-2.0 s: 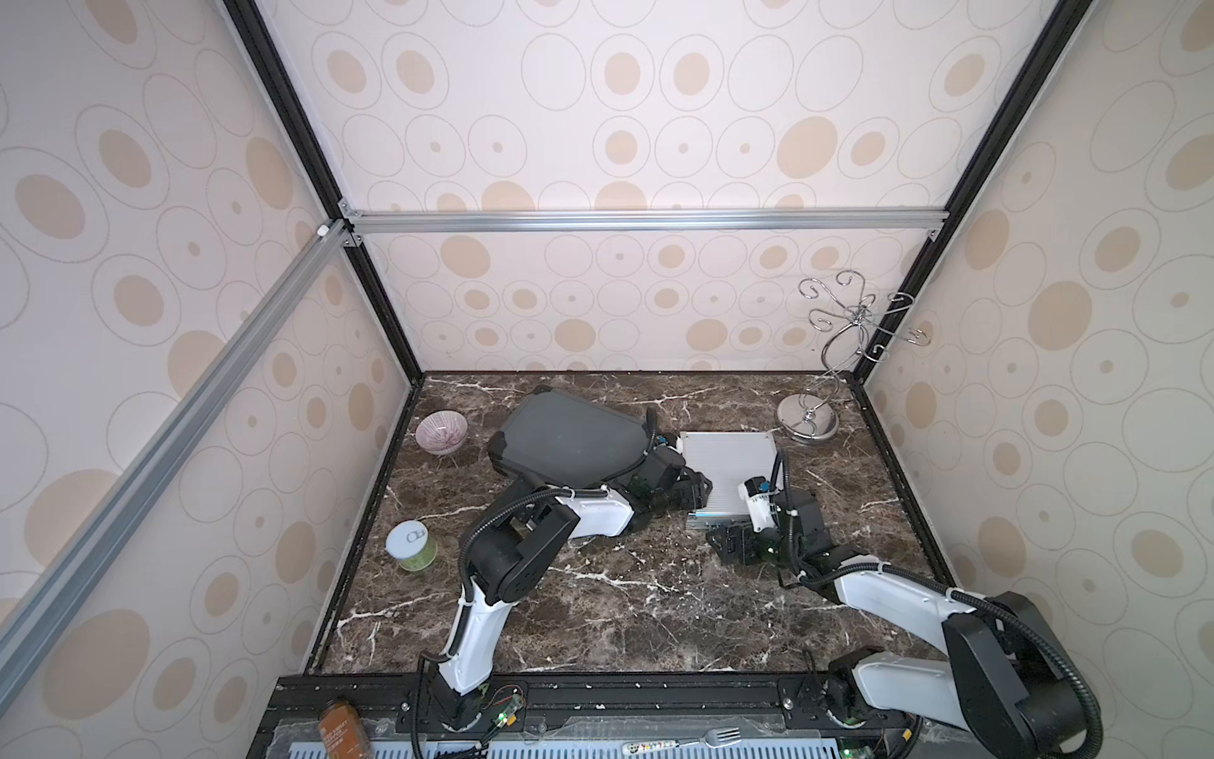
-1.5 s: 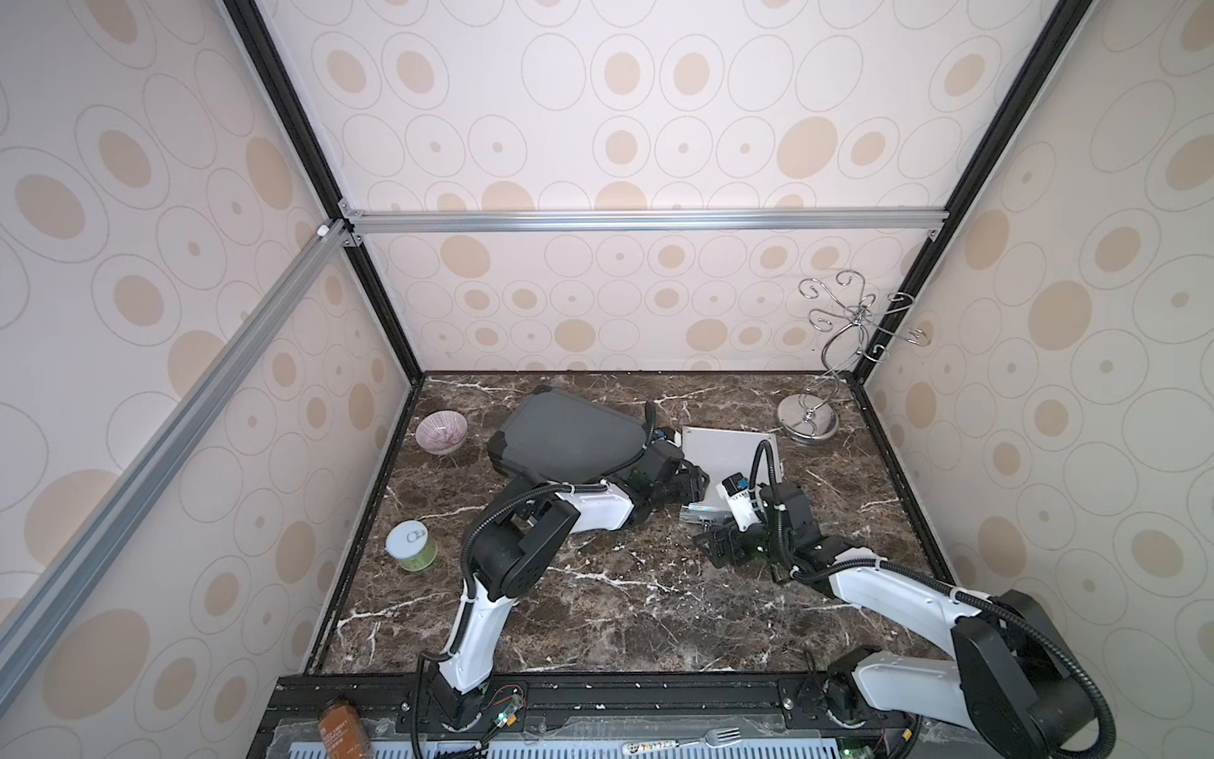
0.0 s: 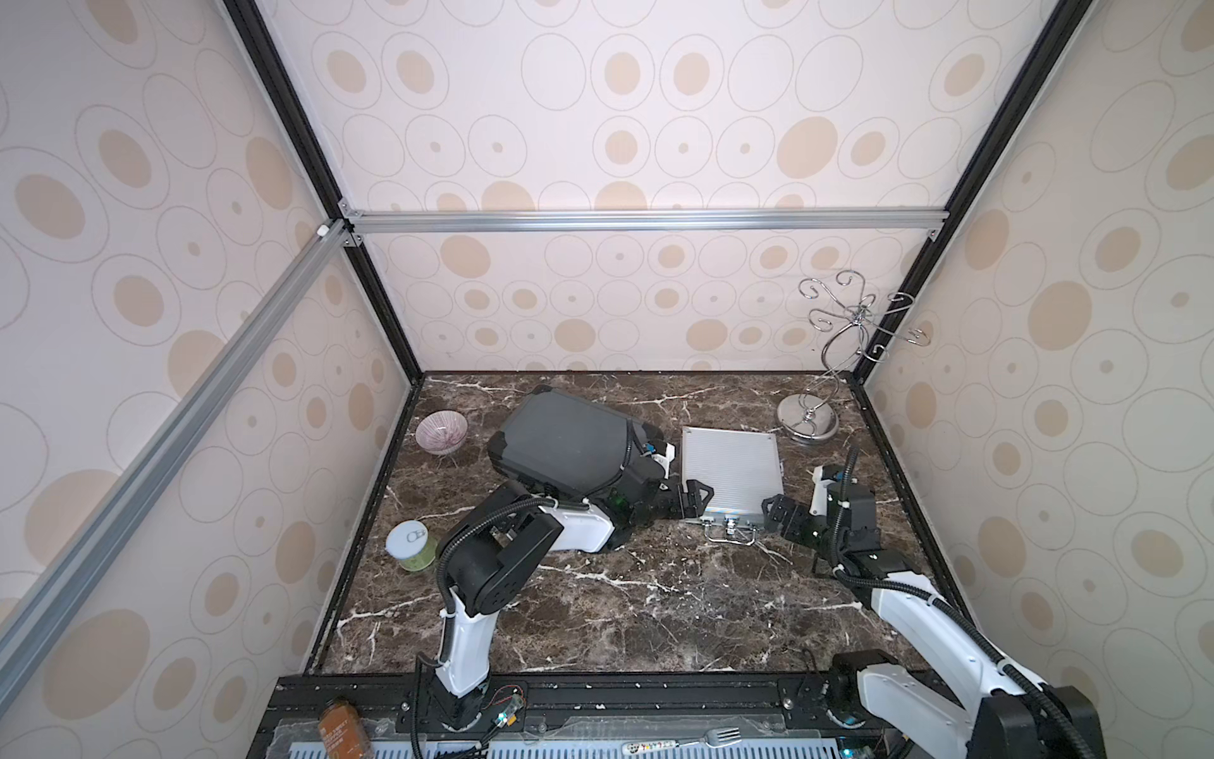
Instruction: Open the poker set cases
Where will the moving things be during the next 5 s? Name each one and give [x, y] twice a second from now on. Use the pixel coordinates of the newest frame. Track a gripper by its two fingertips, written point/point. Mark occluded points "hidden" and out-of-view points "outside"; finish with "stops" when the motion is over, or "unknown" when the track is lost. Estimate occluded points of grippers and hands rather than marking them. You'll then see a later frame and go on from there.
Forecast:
robot's left gripper: [678, 492]/[712, 491] [681, 497]/[715, 495] [687, 498]/[718, 494] [691, 495]/[721, 491] [688, 490]/[719, 486] [684, 497]/[718, 492] [687, 503]/[720, 496] [691, 498]/[721, 487] [704, 496]/[727, 483] [698, 495]/[725, 486] [687, 485]/[721, 481]
robot's right gripper: [764, 503]/[804, 520] [765, 505]/[800, 527] [768, 505]/[800, 530] [764, 502]/[792, 529] [763, 503]/[792, 529] [764, 497]/[790, 517] [762, 495]/[786, 515] [764, 490]/[788, 510] [762, 488]/[787, 510] [759, 483]/[783, 507] [762, 469]/[782, 493]

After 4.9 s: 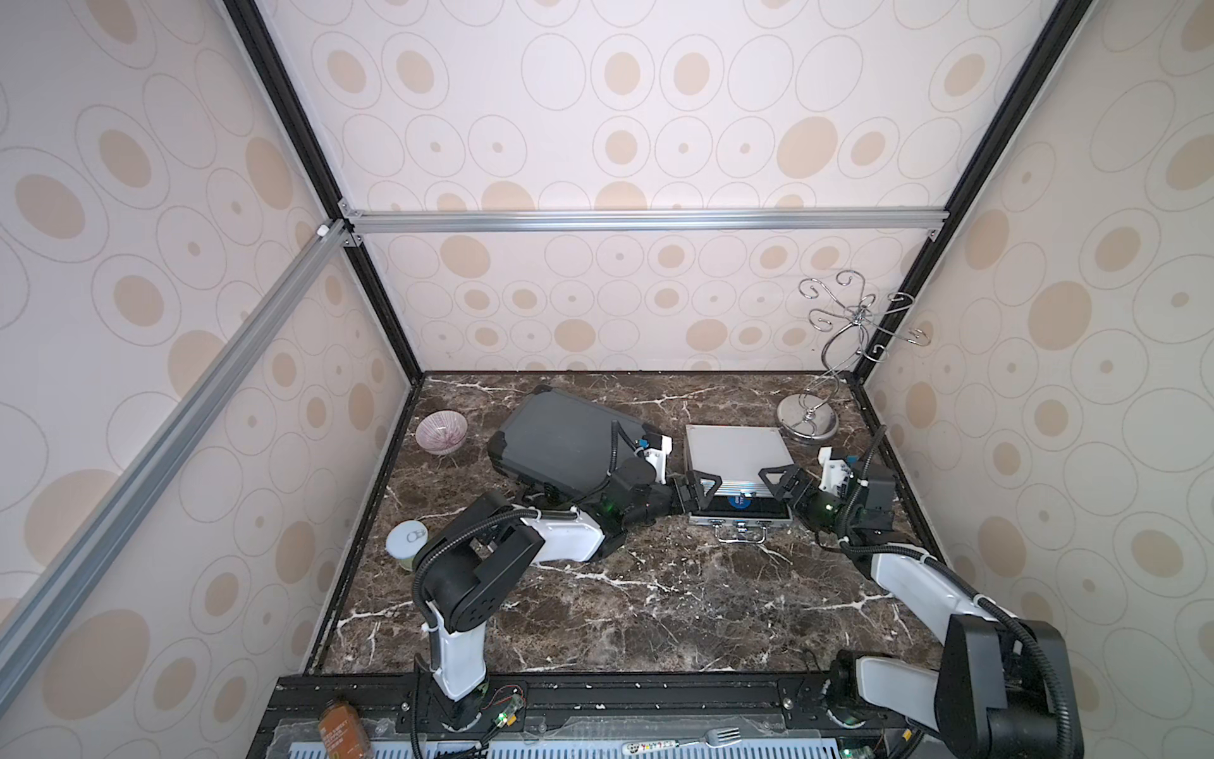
small silver poker case: [740, 476] [739, 475] [738, 473] [738, 468] [738, 457] [738, 449] stops
robot's left gripper: [689, 487]/[721, 481] [675, 496]/[712, 499] [674, 500]/[706, 506] [683, 497]/[704, 502] [686, 498]/[701, 502] [684, 499]/[699, 503] [688, 502]/[703, 506] [691, 505]/[708, 509] [691, 503]/[713, 508] stops
robot's right gripper: [761, 472]/[782, 497] [765, 453]/[786, 476] [764, 432]/[787, 455] [756, 409]/[778, 431] [750, 386]/[773, 407] [743, 370]/[765, 392] [743, 360]/[764, 385] [746, 355]/[765, 383] [748, 359]/[768, 386] [753, 358]/[775, 385] [758, 366]/[782, 392]

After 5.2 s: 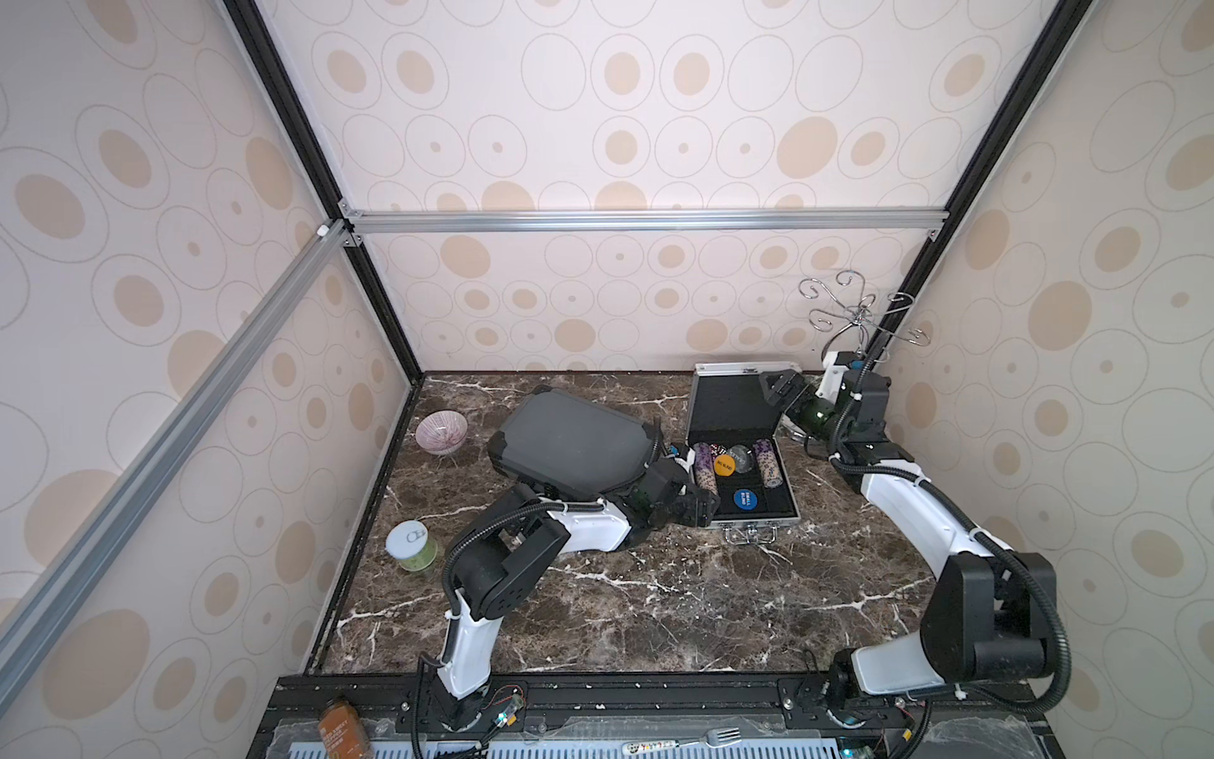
robot's left gripper: [686, 494]/[719, 500] [680, 491]/[719, 497] [675, 485]/[717, 491] [667, 477]/[710, 481] [657, 466]/[702, 468] [615, 464]/[663, 464] [569, 459]/[618, 455] [503, 439]/[554, 431] [473, 422]/[519, 416] [485, 404]/[526, 403] [503, 415]/[534, 415]
robot's right gripper: [762, 376]/[787, 400] [762, 418]/[793, 437] [757, 458]/[789, 475] [743, 485]/[775, 500] [723, 498]/[756, 509] [692, 507]/[725, 516] [662, 504]/[696, 512] [639, 495]/[673, 505] [627, 489]/[661, 499] [621, 483]/[655, 493] [615, 480]/[649, 490]

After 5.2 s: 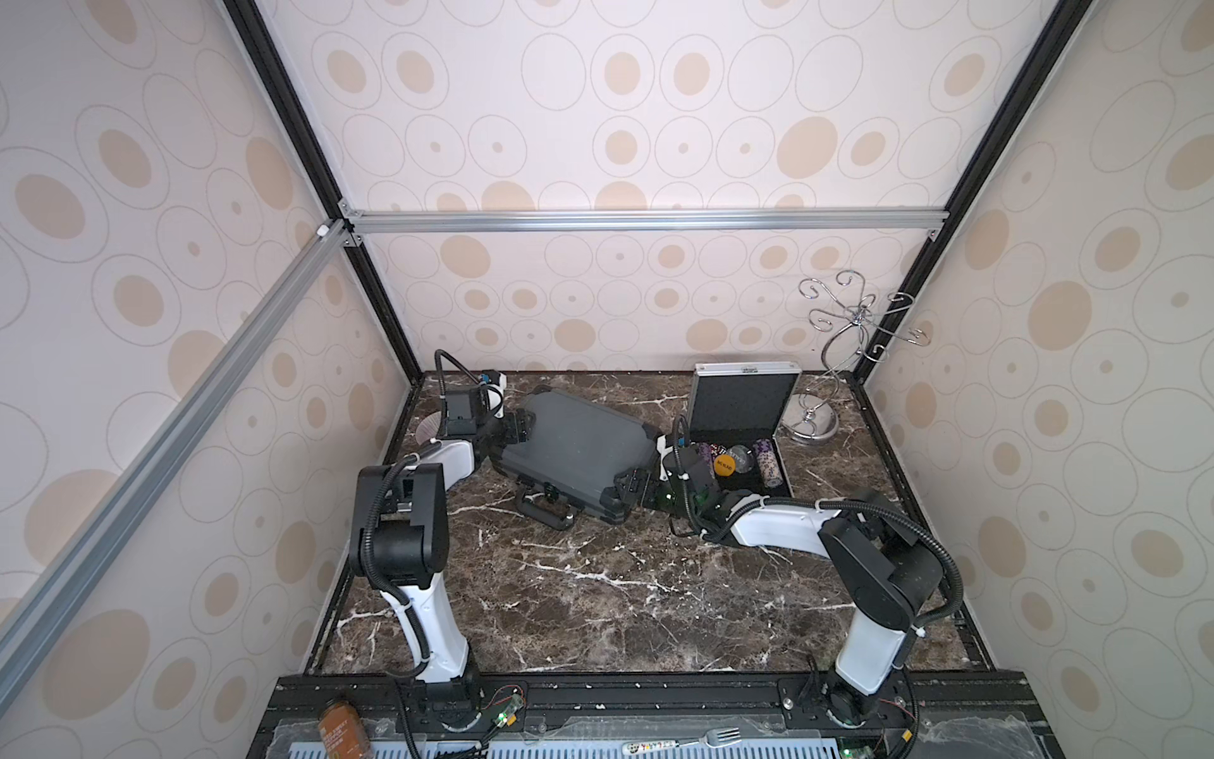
robot's left gripper: [506, 416]/[535, 416] [509, 416]/[532, 415] [509, 417]/[530, 415] [509, 418]/[529, 417] [509, 420]/[527, 418] [525, 422]/[543, 421] [551, 433]/[571, 433] [534, 429]/[565, 428] [488, 434]/[532, 426] [482, 429]/[525, 424] [494, 433]/[530, 432]
robot's right gripper: [615, 480]/[649, 490] [619, 472]/[653, 483] [616, 463]/[646, 474] [617, 457]/[648, 469] [622, 442]/[650, 455] [620, 427]/[646, 439] [614, 430]/[645, 441] [608, 443]/[643, 452] [606, 450]/[641, 460] [602, 467]/[637, 479] [601, 466]/[636, 478]

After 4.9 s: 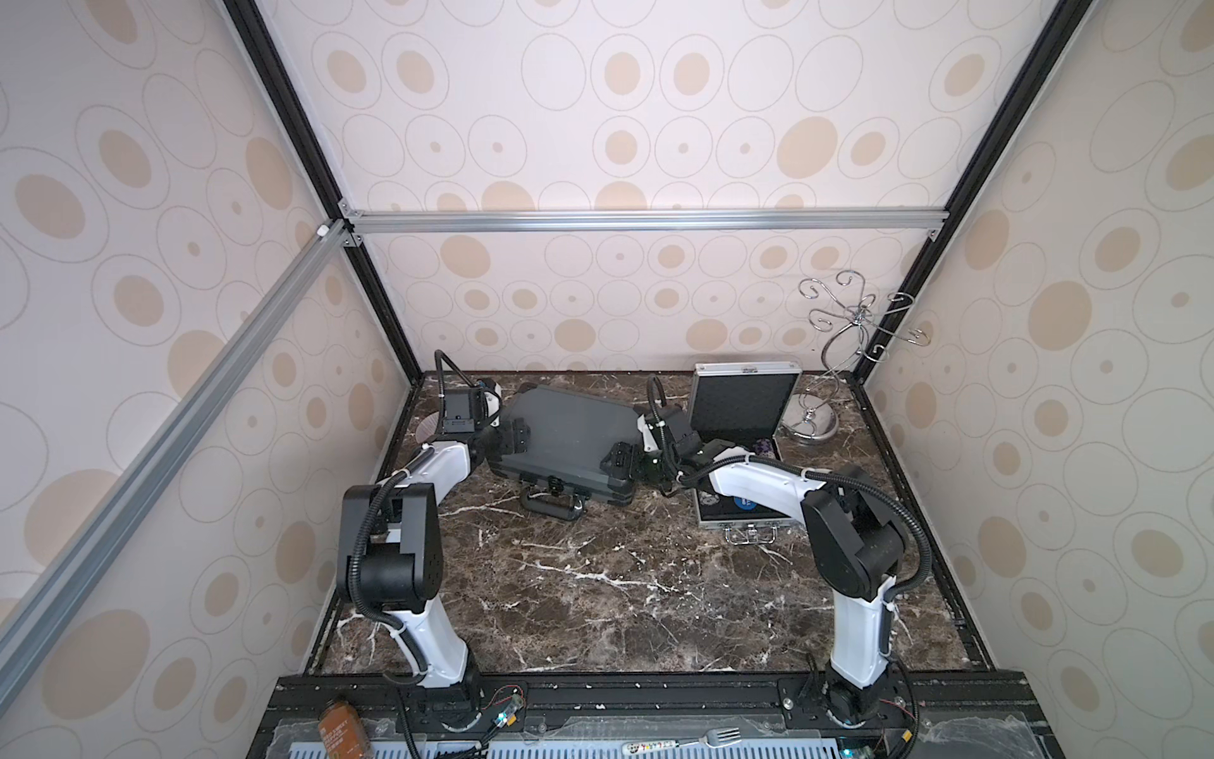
robot's left gripper: [493, 433]/[530, 431] [495, 436]/[527, 434] [502, 439]/[534, 436] [514, 450]/[545, 445] [515, 460]/[548, 454] [510, 471]/[553, 464] [504, 475]/[551, 467] [521, 531]/[563, 522] [541, 532]/[579, 523] [550, 525]/[581, 516] [561, 524]/[583, 515]
robot's right gripper: [600, 466]/[636, 478] [604, 459]/[637, 473] [614, 456]/[645, 468] [625, 445]/[658, 458] [626, 445]/[661, 456] [625, 447]/[662, 455] [636, 452]/[675, 459] [637, 504]/[671, 508] [618, 520]/[646, 526] [606, 510]/[633, 517] [601, 507]/[627, 513]

